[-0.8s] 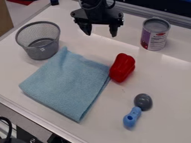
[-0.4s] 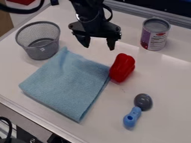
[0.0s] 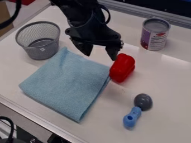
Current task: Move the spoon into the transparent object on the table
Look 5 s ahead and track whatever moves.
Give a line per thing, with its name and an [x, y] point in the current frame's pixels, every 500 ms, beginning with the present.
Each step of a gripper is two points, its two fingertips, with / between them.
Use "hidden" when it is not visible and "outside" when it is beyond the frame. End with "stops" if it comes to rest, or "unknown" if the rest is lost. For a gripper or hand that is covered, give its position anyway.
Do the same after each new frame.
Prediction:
spoon with blue handle and gray bowl: [138, 110] [138, 110] [138, 110] [138, 110] [138, 110] [139, 111] [137, 102] [123, 75] [87, 49] [63, 39] [48, 38]
black robot gripper: [88, 56]/[114, 60] [98, 84]/[127, 92] [107, 103]/[138, 115] [115, 110]/[145, 122] [119, 115]/[149, 128] [124, 120]/[145, 130] [125, 113]/[140, 120] [112, 87]/[128, 92] [78, 62]/[93, 63] [55, 50]/[69, 50] [42, 47]/[56, 46]

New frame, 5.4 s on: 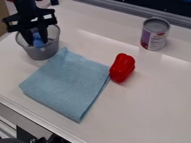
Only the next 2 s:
spoon with blue handle and gray bowl: [37, 37] [41, 42] [43, 45] stops
black robot gripper: [31, 45]/[45, 43] [28, 45]/[49, 42] [29, 46]/[55, 42] [41, 47]/[68, 44] [59, 50]/[85, 50]

